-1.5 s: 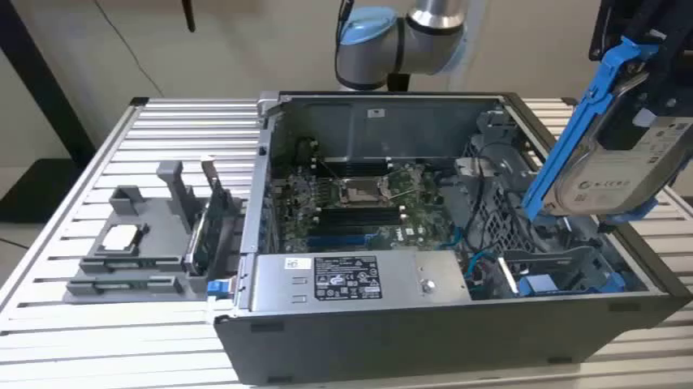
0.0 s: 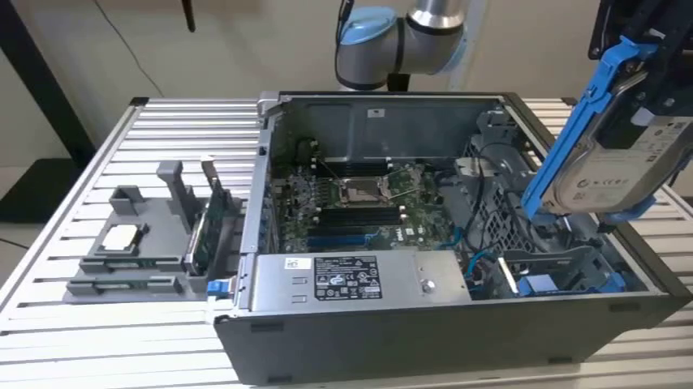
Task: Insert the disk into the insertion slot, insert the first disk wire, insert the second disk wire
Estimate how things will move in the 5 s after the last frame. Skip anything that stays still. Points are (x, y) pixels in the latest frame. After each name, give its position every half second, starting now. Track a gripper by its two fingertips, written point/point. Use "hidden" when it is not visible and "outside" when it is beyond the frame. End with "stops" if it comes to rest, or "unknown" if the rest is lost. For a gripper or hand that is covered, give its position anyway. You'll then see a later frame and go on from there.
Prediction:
hard disk in blue caddy: (630, 135) (629, 135) (629, 134) (628, 135) (627, 137) (626, 139) (625, 142) (624, 146) (622, 152) (619, 158) (616, 162)
gripper: (593, 127)/(611, 144) (593, 127)/(610, 144) (592, 126)/(609, 144) (592, 127)/(609, 144) (591, 129)/(608, 146) (590, 132)/(607, 149) (589, 134)/(606, 152) (589, 138)/(606, 155) (588, 142)/(604, 160) (585, 149)/(601, 166) (583, 153)/(599, 170)

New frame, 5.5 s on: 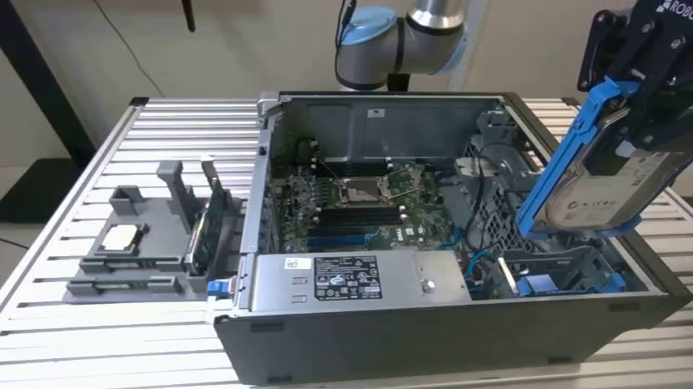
hard disk in blue caddy: (615, 163) (614, 166) (611, 169) (609, 171) (607, 175) (605, 178) (602, 181) (600, 184) (597, 187) (595, 191) (593, 194)
gripper: (582, 153)/(598, 171) (581, 156)/(597, 174) (579, 159)/(595, 177) (578, 162)/(593, 180) (576, 165)/(591, 182) (574, 167)/(589, 185) (573, 170)/(587, 188) (570, 173)/(585, 191) (568, 177)/(582, 195) (566, 181)/(580, 198) (564, 184)/(577, 202)

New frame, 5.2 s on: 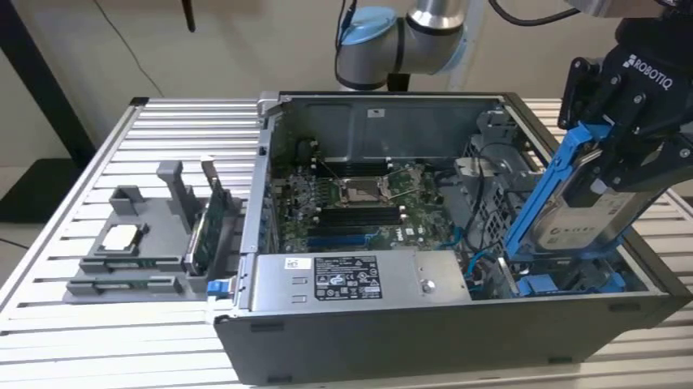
hard disk in blue caddy: (592, 196) (592, 196) (591, 197) (589, 199) (588, 201) (587, 202) (586, 204) (586, 206) (591, 209) (592, 213) (589, 219)
gripper: (563, 184)/(577, 202) (563, 184)/(577, 202) (562, 186)/(576, 204) (561, 189)/(574, 206) (559, 190)/(573, 208) (559, 191)/(572, 209) (558, 193)/(571, 211) (560, 195)/(573, 213) (566, 198)/(579, 216) (565, 201)/(578, 219) (563, 205)/(576, 223)

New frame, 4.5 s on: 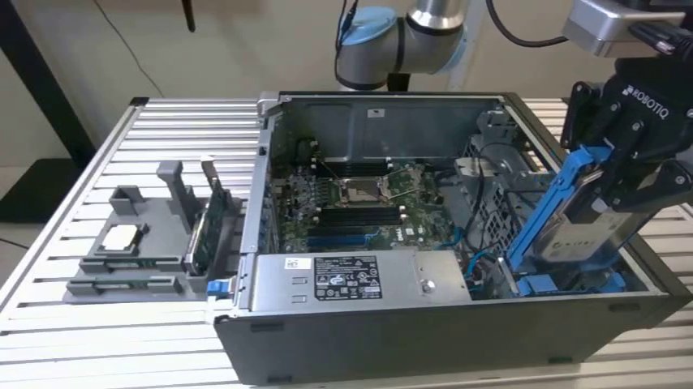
hard disk in blue caddy: (592, 213) (589, 219) (586, 224) (583, 230) (580, 235) (579, 237) (580, 238) (581, 240) (577, 237) (574, 233) (568, 241)
gripper: (565, 201)/(578, 219) (563, 205)/(576, 223) (559, 211)/(571, 228) (555, 217)/(567, 234) (554, 217)/(567, 236) (554, 211)/(571, 236) (553, 209)/(569, 235) (548, 200)/(573, 239) (546, 200)/(570, 239) (548, 210)/(561, 230) (548, 210)/(560, 229)

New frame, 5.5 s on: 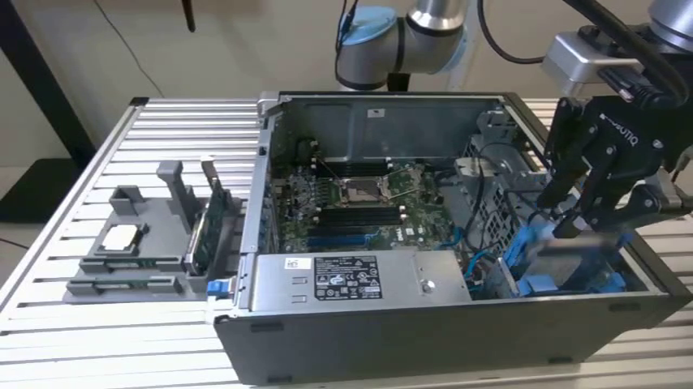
hard disk in blue caddy: (559, 267) (550, 285) (545, 296) stops
gripper: (548, 206)/(563, 231) (552, 194)/(571, 224) (555, 192)/(575, 222) (553, 190)/(572, 219) (550, 188)/(569, 216) (549, 185)/(568, 213) (547, 185)/(566, 213) (551, 184)/(570, 212) (550, 184)/(569, 211) (550, 186)/(565, 207) (551, 187)/(564, 206)

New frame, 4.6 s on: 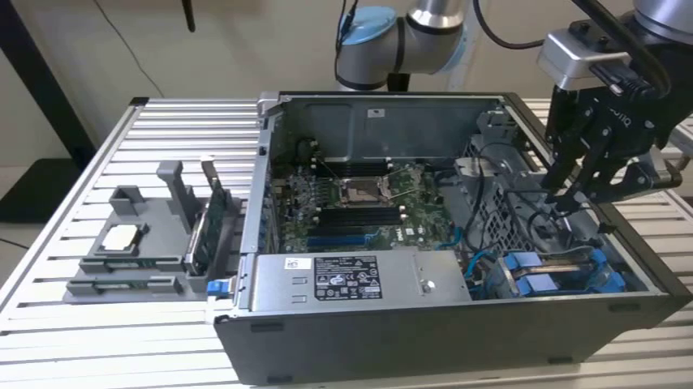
gripper: (550, 186)/(565, 207) (552, 189)/(562, 204) (553, 190)/(561, 203) (555, 193)/(559, 200) (556, 196)/(561, 202) (559, 200)/(564, 207) (563, 205)/(569, 212) (567, 210)/(573, 216) stops

